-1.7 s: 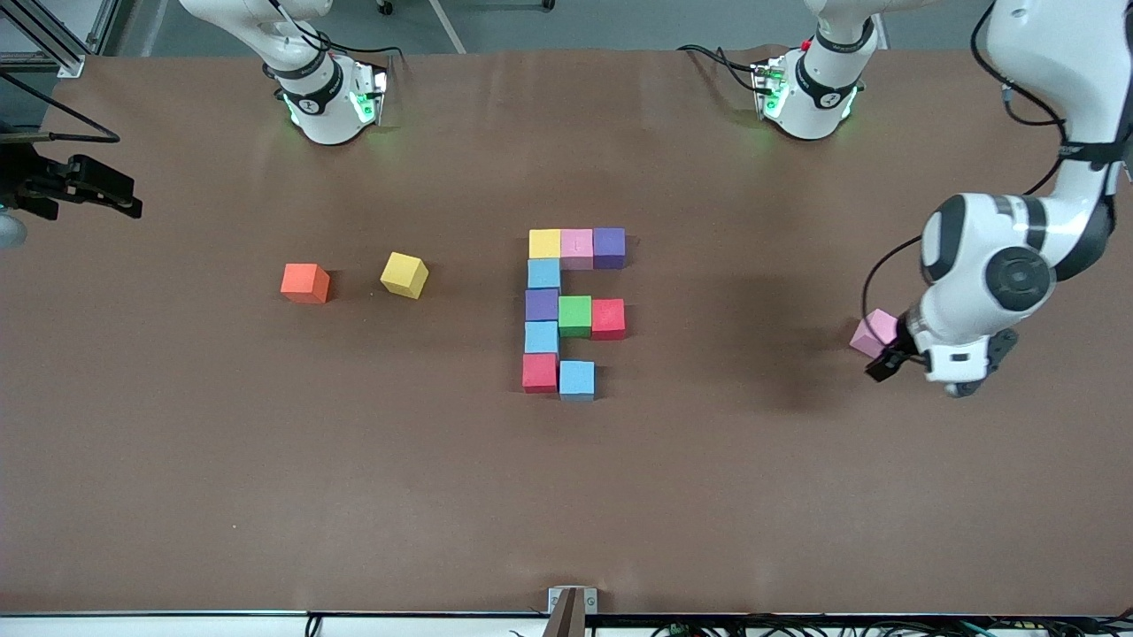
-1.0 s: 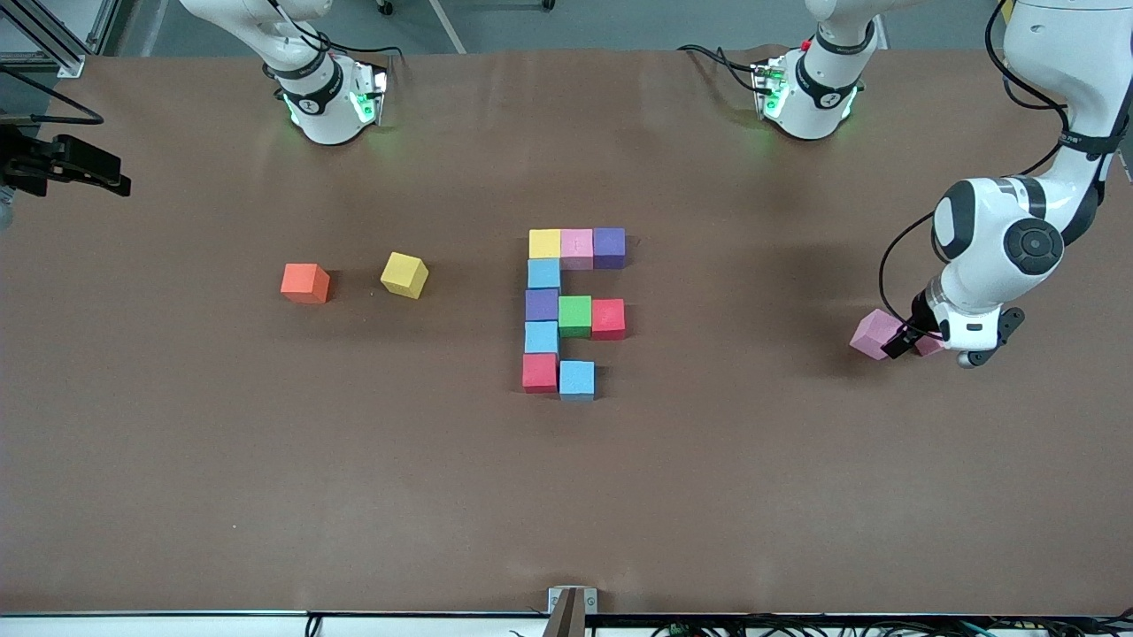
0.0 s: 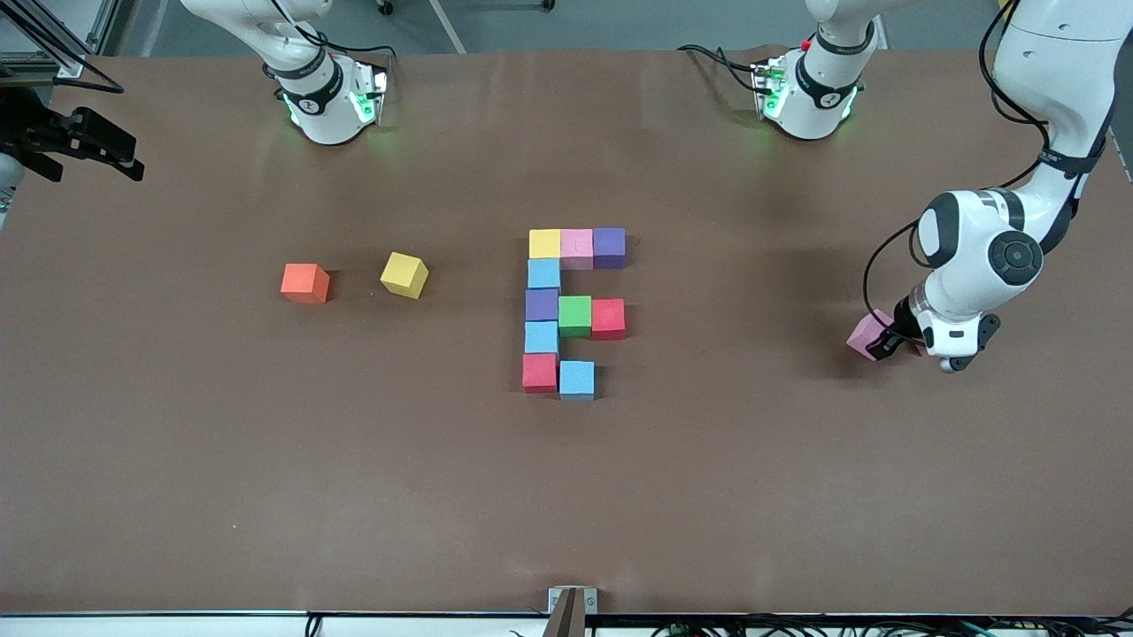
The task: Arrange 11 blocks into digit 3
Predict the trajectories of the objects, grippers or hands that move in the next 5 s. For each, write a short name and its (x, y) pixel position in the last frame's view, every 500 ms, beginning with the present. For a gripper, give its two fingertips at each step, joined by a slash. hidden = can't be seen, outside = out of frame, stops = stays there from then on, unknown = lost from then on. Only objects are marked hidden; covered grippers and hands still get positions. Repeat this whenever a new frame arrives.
pink block: (873, 336) (815, 368) (758, 386) (700, 386) (643, 386) (627, 383) (621, 383) (617, 383) stops
robot's left gripper: (873, 351)/(890, 331) (841, 381)/(855, 360) (740, 417)/(748, 392) (681, 420)/(683, 392) (644, 402)/(645, 375) (634, 395)/(636, 368) (627, 399)/(629, 372) (623, 397)/(626, 371) stops
robot's right gripper: (64, 175)/(139, 174) (60, 185)/(136, 184) (63, 186)/(140, 184) (68, 181)/(145, 178) (67, 175)/(143, 173) (78, 171)/(151, 168) (92, 171)/(164, 165) (75, 173)/(147, 169) (53, 168)/(128, 164) (34, 172)/(114, 171) (42, 156)/(122, 154)

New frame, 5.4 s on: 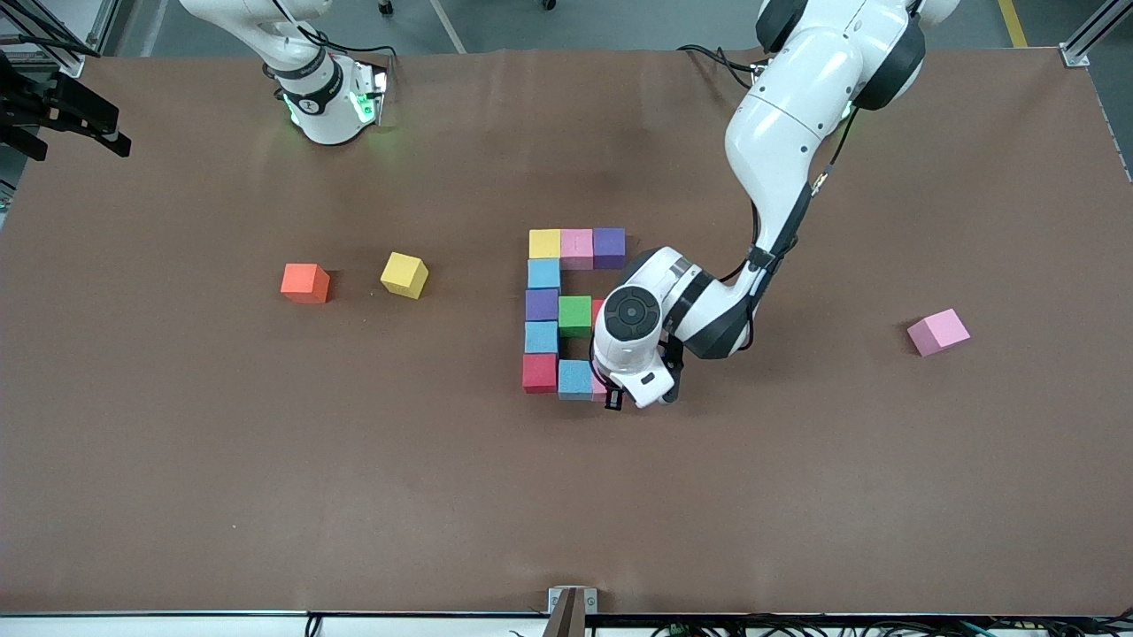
robot's left gripper: (614, 397)/(617, 370) (613, 397)/(617, 370) (610, 394)/(613, 368) (609, 396)/(614, 366) (605, 404)/(612, 359) (614, 377)/(625, 329) (679, 371)/(713, 324) (798, 388)/(852, 355) (898, 369)/(964, 346) (964, 309)/(1043, 303) (971, 227)/(1049, 225)

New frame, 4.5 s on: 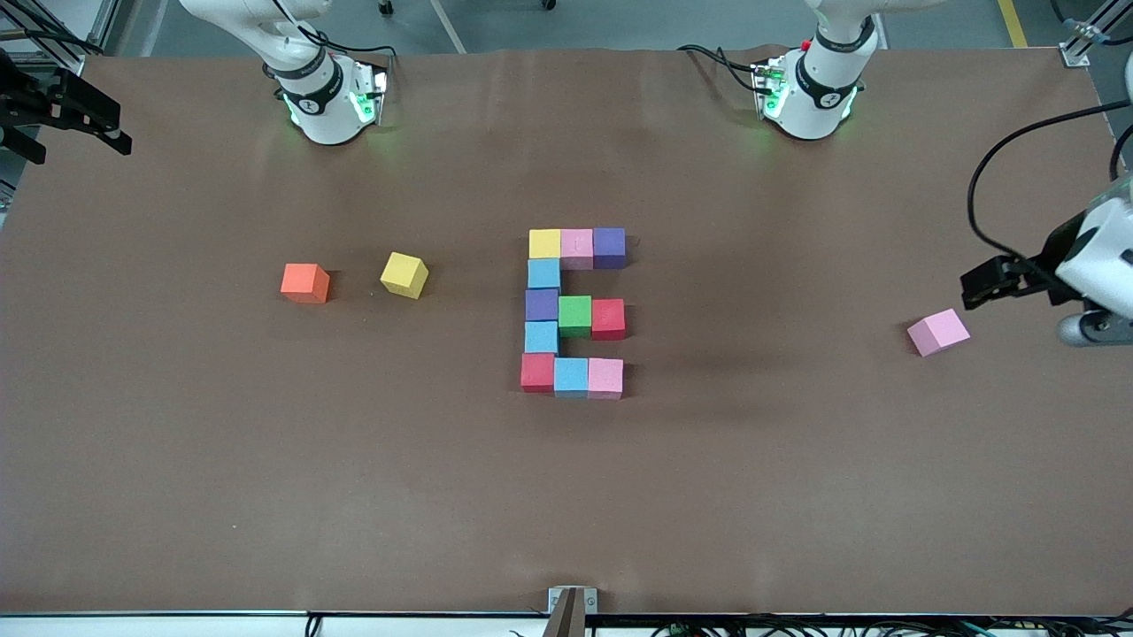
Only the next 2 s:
robot's left gripper: (968, 304)/(1047, 299) (969, 222)/(1047, 220) (938, 192)/(1013, 192) (933, 190)/(1005, 190) (937, 201)/(1010, 201)

